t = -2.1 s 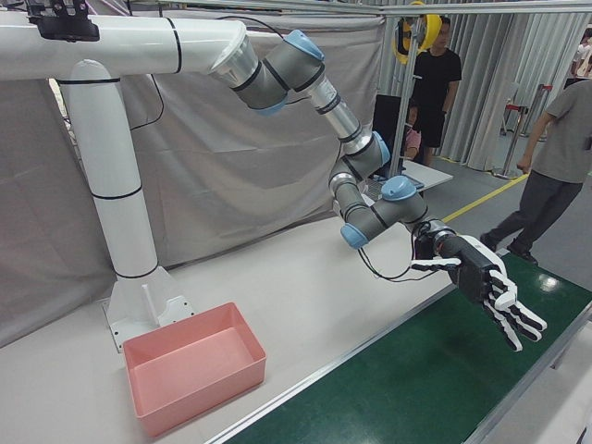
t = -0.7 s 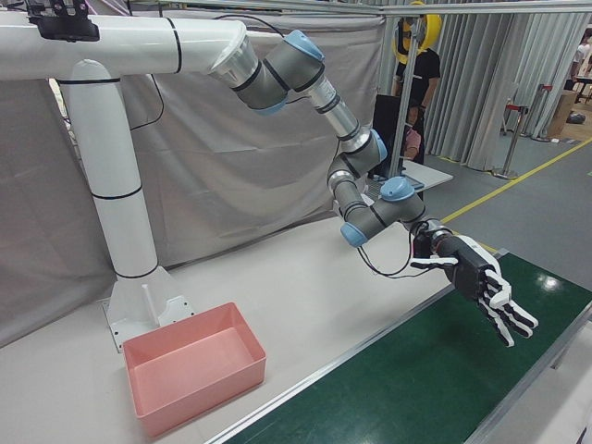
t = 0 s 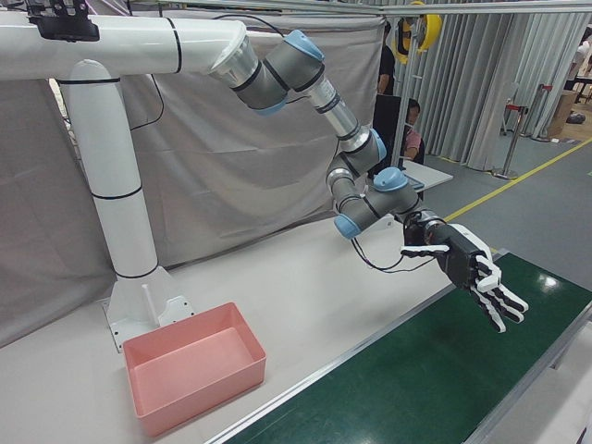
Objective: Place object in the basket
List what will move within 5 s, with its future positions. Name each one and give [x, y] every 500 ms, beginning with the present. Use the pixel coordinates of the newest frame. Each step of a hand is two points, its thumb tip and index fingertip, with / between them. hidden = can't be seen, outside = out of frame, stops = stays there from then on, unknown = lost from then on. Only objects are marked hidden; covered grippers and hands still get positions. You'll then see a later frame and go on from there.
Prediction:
five-fingered robot hand: [401, 251]/[479, 289] [395, 253]/[470, 290] [389, 255]/[461, 292] [392, 277]/[466, 321] [394, 300]/[471, 349] [397, 322]/[475, 378] [396, 328]/[474, 384] [395, 335]/[473, 390] stops

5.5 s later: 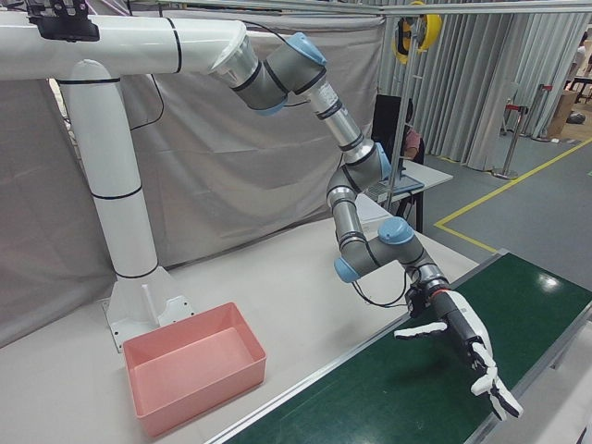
white paper cup: hidden hidden hidden hidden hidden hidden hidden hidden [309, 442] [322, 440] [335, 436]
five-fingered robot hand: [395, 334]/[474, 390] [394, 332]/[472, 389] [392, 330]/[470, 387] [389, 327]/[466, 386] [388, 326]/[464, 386] [388, 326]/[463, 385] [387, 325]/[461, 383] [385, 323]/[460, 382] [384, 322]/[459, 380] stops

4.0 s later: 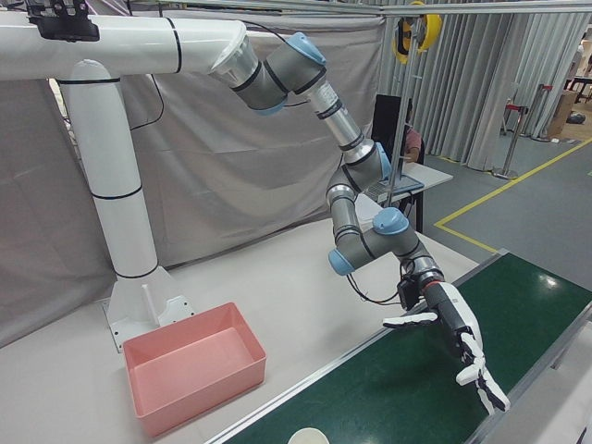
white paper cup: [308, 442] [321, 440] [334, 436] [347, 429] [359, 421] [370, 412] [381, 404] [391, 395] [402, 387] [411, 380] [415, 370]
five-fingered robot hand: [384, 322]/[459, 380] [385, 320]/[460, 378] [385, 319]/[461, 376] [382, 321]/[455, 379] [375, 325]/[446, 384] [372, 330]/[441, 389] [370, 334]/[438, 390] [370, 338]/[437, 392] [371, 342]/[441, 396] [371, 346]/[442, 400] [373, 348]/[435, 396]

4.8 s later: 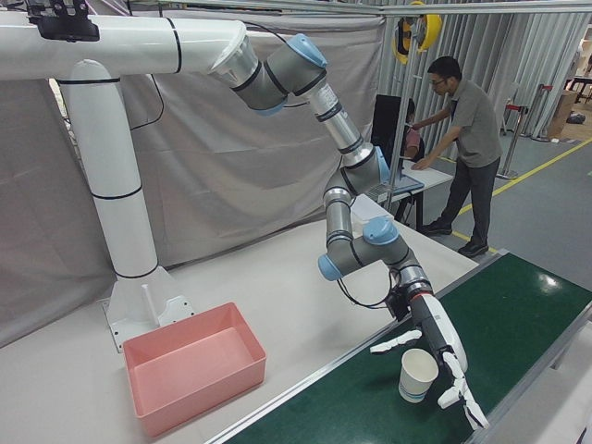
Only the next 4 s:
white paper cup: [417, 375] [412, 359] [406, 343] [369, 321] [302, 291] [247, 274] [226, 287] [214, 305] [225, 333]
five-fingered robot hand: [371, 350]/[440, 403] [377, 343]/[424, 379] [384, 337]/[408, 356] [352, 319]/[361, 329] [285, 289]/[285, 301] [229, 270]/[224, 284] [203, 274]/[203, 295] [184, 272]/[187, 304] [185, 255]/[184, 304]

